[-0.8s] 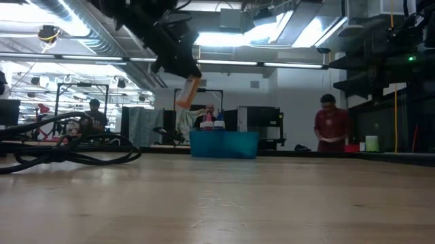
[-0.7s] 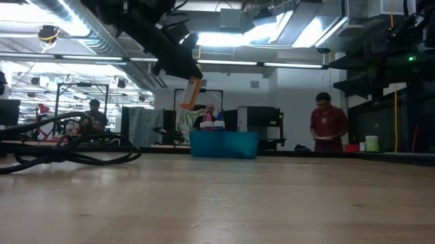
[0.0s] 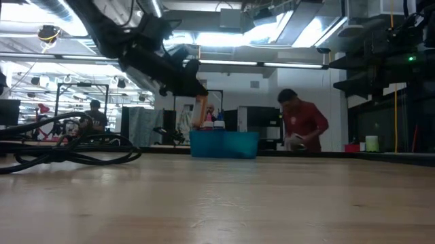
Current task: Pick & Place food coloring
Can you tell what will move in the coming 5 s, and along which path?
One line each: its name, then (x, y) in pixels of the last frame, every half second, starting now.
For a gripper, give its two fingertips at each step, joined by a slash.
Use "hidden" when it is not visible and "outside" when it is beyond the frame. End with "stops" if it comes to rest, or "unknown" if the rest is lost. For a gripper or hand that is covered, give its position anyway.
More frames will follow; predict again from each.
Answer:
yellow food coloring bottle: (200, 108) (203, 121) (202, 134) stops
robot's left gripper: (203, 96)/(207, 94) (206, 108)/(210, 107) (206, 119)/(210, 119) (205, 116)/(213, 113) (193, 85)/(204, 79) (165, 58)/(175, 49) (137, 69)/(144, 60) (126, 82)/(130, 74) (120, 80)/(125, 75) stops

